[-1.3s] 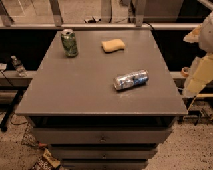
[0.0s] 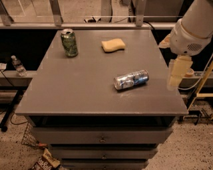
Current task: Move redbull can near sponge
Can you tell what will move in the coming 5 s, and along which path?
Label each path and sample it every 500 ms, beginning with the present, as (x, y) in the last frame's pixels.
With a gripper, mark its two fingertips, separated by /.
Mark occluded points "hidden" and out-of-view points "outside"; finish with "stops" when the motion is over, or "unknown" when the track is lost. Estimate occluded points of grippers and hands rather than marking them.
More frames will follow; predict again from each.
silver and blue Red Bull can: (131, 80) (131, 80) (131, 80) (131, 80) (131, 80) (133, 77) (138, 67) (141, 60) (141, 59) (140, 55) (138, 51)
robot gripper: (171, 89)/(159, 46) (169, 90)/(156, 52) (161, 92)/(147, 55) (152, 93)/(137, 58) (146, 91)/(135, 66) (142, 85)/(137, 71) (146, 75)/(142, 62) (149, 68)/(146, 56) (149, 66)/(145, 55) (147, 62)/(144, 52) (145, 58)/(142, 48)

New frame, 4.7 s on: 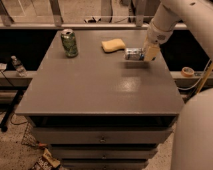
silver and blue Red Bull can: (140, 54) (136, 51) (133, 50) (130, 50) (127, 48) (127, 48) (127, 47) stops
yellow sponge: (113, 45) (113, 45) (113, 45) (112, 45) (111, 44) (110, 43) (109, 43) stops
robot gripper: (146, 61)/(144, 50) (143, 58)/(141, 48) (139, 57)/(137, 47) (135, 56)/(134, 46) (133, 55)/(132, 45) (133, 55)/(132, 45) (133, 56)/(132, 43) (133, 58)/(132, 40) (133, 60)/(132, 37) (142, 53)/(140, 30) (154, 48)/(152, 24)

